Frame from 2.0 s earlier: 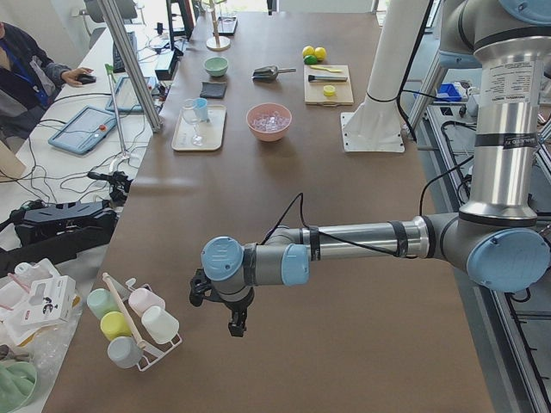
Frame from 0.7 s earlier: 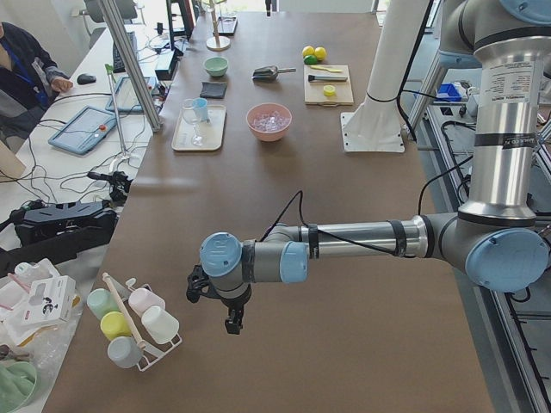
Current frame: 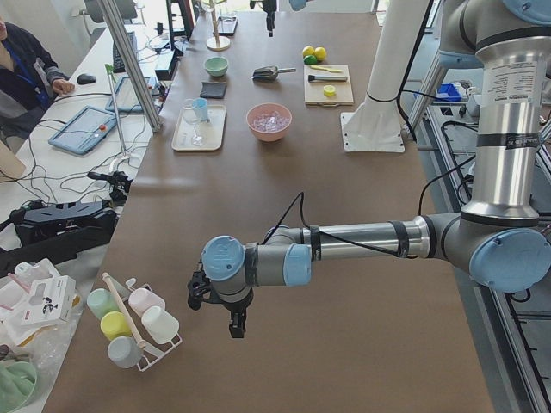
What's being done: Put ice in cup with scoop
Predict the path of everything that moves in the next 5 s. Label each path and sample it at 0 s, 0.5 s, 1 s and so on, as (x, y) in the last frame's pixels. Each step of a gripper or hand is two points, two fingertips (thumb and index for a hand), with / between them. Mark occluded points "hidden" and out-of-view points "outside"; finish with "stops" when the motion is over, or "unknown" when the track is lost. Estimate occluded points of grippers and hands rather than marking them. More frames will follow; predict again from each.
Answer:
metal scoop: (269, 73) (269, 73) (269, 73) (269, 73) (269, 73) (269, 73) (268, 70) (268, 66) (267, 61) (263, 54) (265, 54)
left gripper: (238, 337)/(238, 331) (235, 330)/(234, 324) (225, 311)/(225, 305) (214, 270)/(215, 265) (210, 229)/(211, 225) (220, 194)/(222, 190) (230, 179)/(232, 176) (240, 165)/(241, 162) (250, 154)/(251, 151) (260, 148)/(262, 145) (263, 145)/(265, 143)
right gripper: (270, 37)/(270, 34) (279, 57)/(279, 53) (286, 70)/(286, 66) (287, 73)/(287, 69) (288, 74)/(288, 70) (288, 75)/(288, 71) (288, 71)/(288, 68) (288, 68)/(288, 64) (287, 62)/(286, 59) (284, 52)/(283, 50) (282, 47)/(280, 46)
person's hand: (68, 88)/(74, 86) (68, 88)/(74, 86) (68, 88)/(74, 86) (68, 88)/(74, 86) (68, 88)/(74, 86) (68, 88)/(74, 86) (67, 87)/(73, 85) (66, 85)/(73, 84) (54, 81)/(58, 82) (17, 71)/(14, 76) outside

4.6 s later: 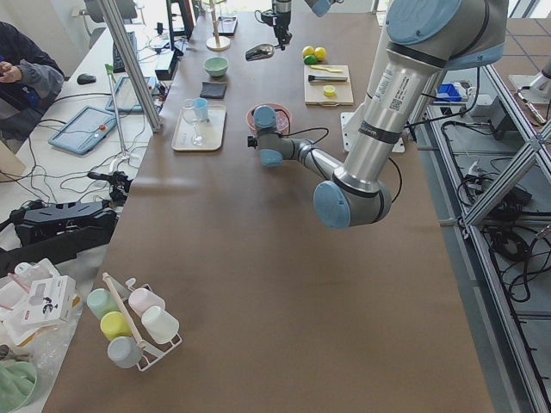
metal scoop: (262, 52) (266, 54) (270, 55) (274, 58) (272, 66) (269, 75) (267, 83) (266, 88) (268, 93) (268, 97) (267, 100)
right gripper: (283, 49)/(282, 47) (282, 46)/(280, 45) (281, 44)/(279, 43) (279, 42)/(277, 42) (276, 51)/(273, 51) (272, 59)/(269, 59) (269, 67)/(266, 67) (267, 74)/(264, 74) (268, 79)/(265, 79) (268, 84)/(265, 84) (267, 88)/(263, 88)

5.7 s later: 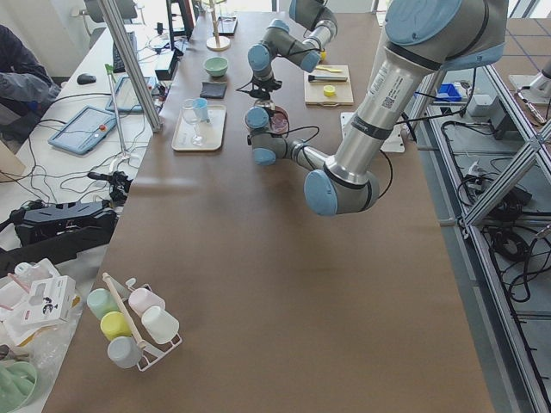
metal scoop: (264, 108) (264, 111) (264, 113) (263, 113) (262, 112) (262, 110) (259, 104) (256, 95) (249, 86) (240, 77) (223, 72)
clear ice cubes: hidden hidden hidden hidden hidden hidden hidden (253, 93) (247, 87) (237, 78) (219, 72)
left gripper: (267, 142)/(269, 138) (267, 142)/(269, 138) (267, 142)/(269, 138) (267, 142)/(268, 138) (266, 142)/(268, 138) (266, 142)/(268, 138) (262, 144)/(263, 140) (256, 147)/(257, 143) (245, 154)/(246, 150) (230, 163)/(232, 160) (214, 190)/(216, 186)
right gripper: (266, 97)/(263, 97) (267, 99)/(264, 99) (268, 102)/(265, 102) (270, 101)/(266, 101) (271, 100)/(268, 99) (272, 98)/(269, 97) (272, 93)/(269, 91) (272, 86)/(269, 85) (267, 82)/(265, 79) (260, 78)/(258, 75) (245, 73)/(244, 70)

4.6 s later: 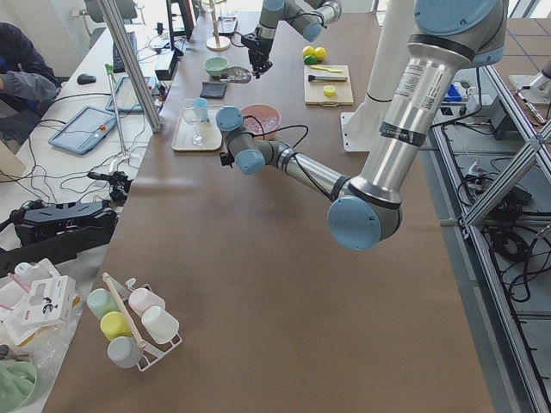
metal scoop: (238, 75) (217, 71) (211, 73) (212, 79) (213, 84) (214, 85) (215, 86) (214, 85) (212, 83) (211, 73) (227, 61)
clear ice cubes: (234, 76) (213, 71) (207, 74) (208, 80) (208, 86) (208, 90) (208, 94) (205, 99) (202, 104) stops
left gripper: (226, 166)/(228, 163) (209, 198)/(211, 194) (205, 230)/(208, 226) (207, 263)/(211, 258) (209, 295)/(214, 290) (211, 298)/(215, 294) (213, 301)/(217, 297) (215, 302)/(218, 297) (216, 303)/(220, 298) stops
right gripper: (258, 77)/(257, 74) (240, 72)/(239, 68) (235, 71)/(234, 67) (235, 73)/(234, 69) (236, 75)/(235, 71) (237, 75)/(236, 71) (237, 74)/(236, 70) (235, 72)/(234, 68) (233, 70)/(233, 66) (232, 60)/(231, 56) (248, 54)/(247, 50)

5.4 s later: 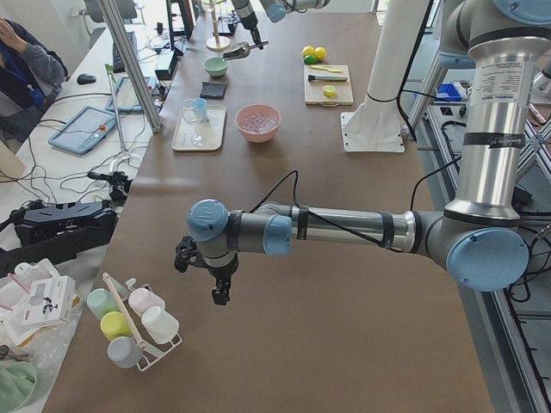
metal scoop: (240, 51) (254, 61) (260, 67) (266, 72) stops
right gripper: (261, 48)/(260, 45) (275, 60)/(274, 57) (281, 66)/(280, 62) (286, 71)/(285, 67) (287, 73)/(286, 70) (284, 74)/(284, 69) (280, 70)/(280, 65) (266, 50)/(266, 46) (263, 17)/(263, 13) outside outside
person's hand: (4, 34)/(2, 22) (4, 34)/(2, 22) (4, 34)/(2, 22) (4, 34)/(2, 22) (9, 39)/(5, 31) (18, 49)/(12, 46) (31, 62)/(24, 63) (58, 86)/(63, 88) (62, 89)/(69, 93) stops

